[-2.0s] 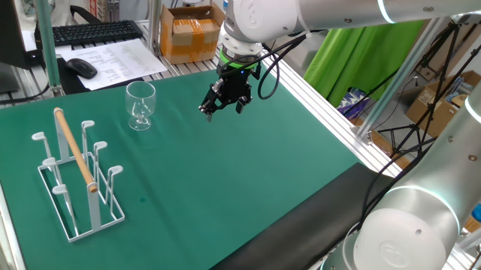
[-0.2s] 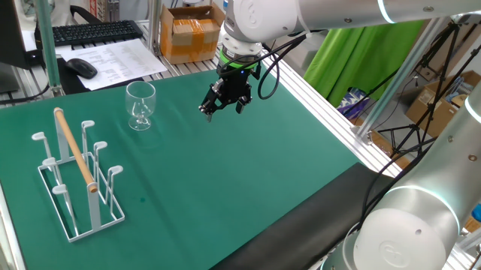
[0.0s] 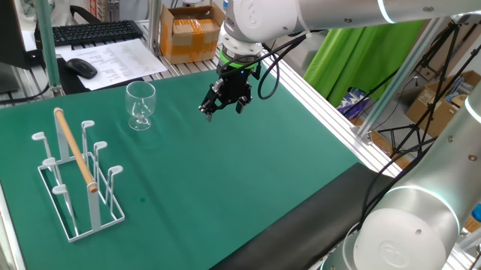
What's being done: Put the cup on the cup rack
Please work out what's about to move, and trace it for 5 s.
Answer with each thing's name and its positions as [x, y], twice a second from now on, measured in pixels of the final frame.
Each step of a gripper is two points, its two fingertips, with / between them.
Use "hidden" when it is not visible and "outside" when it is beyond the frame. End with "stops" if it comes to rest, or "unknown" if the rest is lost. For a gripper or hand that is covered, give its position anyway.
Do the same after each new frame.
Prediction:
gripper: [207, 120]/[236, 112] [208, 123]/[232, 119] [211, 126]/[222, 127] [207, 128]/[208, 128] [205, 127]/[205, 127] [202, 128]/[202, 128] stops

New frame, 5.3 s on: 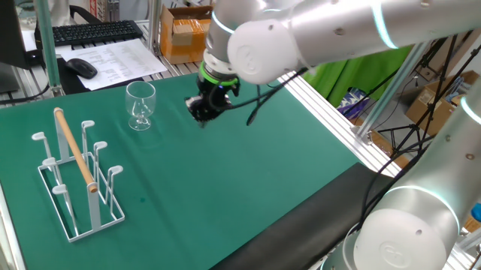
gripper: [199, 125]/[199, 125] [188, 112]/[188, 112] [186, 104]/[186, 104] [187, 103]/[188, 103] [177, 94]/[189, 95] [168, 85]/[197, 91] [167, 87]/[199, 94] [166, 87]/[198, 96] [160, 93]/[187, 102] [158, 92]/[183, 100] [156, 93]/[182, 102]

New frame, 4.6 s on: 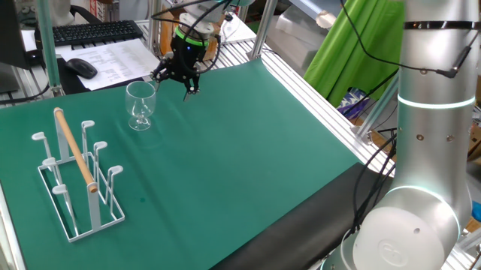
clear stemmed glass cup: [141, 105] [141, 105] [141, 105] [141, 105] [144, 105] [139, 105] [138, 106] [138, 108] [140, 111] [142, 112] [144, 114]
gripper: [157, 91]/[182, 100] [155, 94]/[181, 103] [153, 94]/[178, 103] [151, 96]/[170, 104] [150, 100]/[163, 106] [155, 102]/[157, 102] [154, 101]/[156, 102] [153, 101]/[155, 102] [155, 105]/[156, 105] [157, 104]/[158, 104] [159, 106]/[160, 106]

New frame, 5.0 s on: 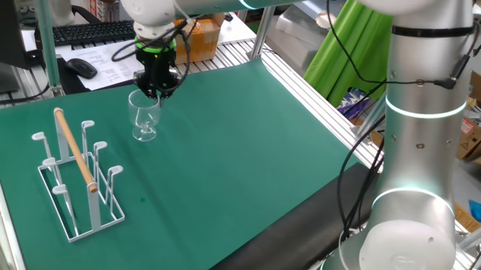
gripper: [158, 105]/[159, 105] [159, 107]/[161, 107] [160, 107]/[161, 107] [160, 107]/[161, 107] [160, 107]/[162, 107] [161, 106]/[162, 106] [161, 106]/[162, 106] [161, 109]/[162, 108] [161, 110]/[163, 110] [157, 111]/[166, 110] [149, 111]/[175, 108]

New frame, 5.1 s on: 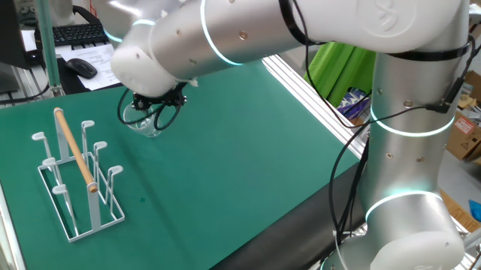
clear stemmed glass cup: [142, 119] [146, 121] [147, 122] [146, 123] [147, 122] [147, 122] [147, 122] stops
gripper: [149, 113]/[176, 110] [155, 118]/[176, 116] [153, 119]/[174, 118] [153, 121]/[174, 119] [154, 122]/[175, 122] [155, 126]/[175, 125] stops

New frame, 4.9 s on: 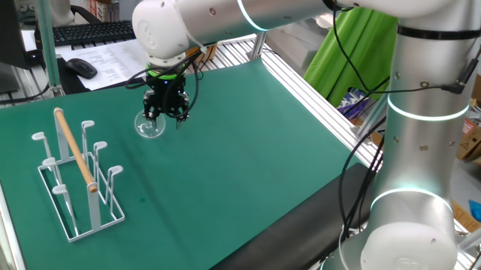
clear stemmed glass cup: [150, 124] [152, 123] [150, 125] [148, 129] [148, 134] [149, 135] [147, 134] stops
gripper: [156, 127]/[176, 127] [159, 127]/[173, 128] [155, 127]/[171, 128] [152, 128]/[173, 130] [152, 135]/[173, 137] [154, 136]/[172, 138] [152, 125]/[173, 127] [153, 124]/[174, 127] [152, 124]/[173, 129] stops

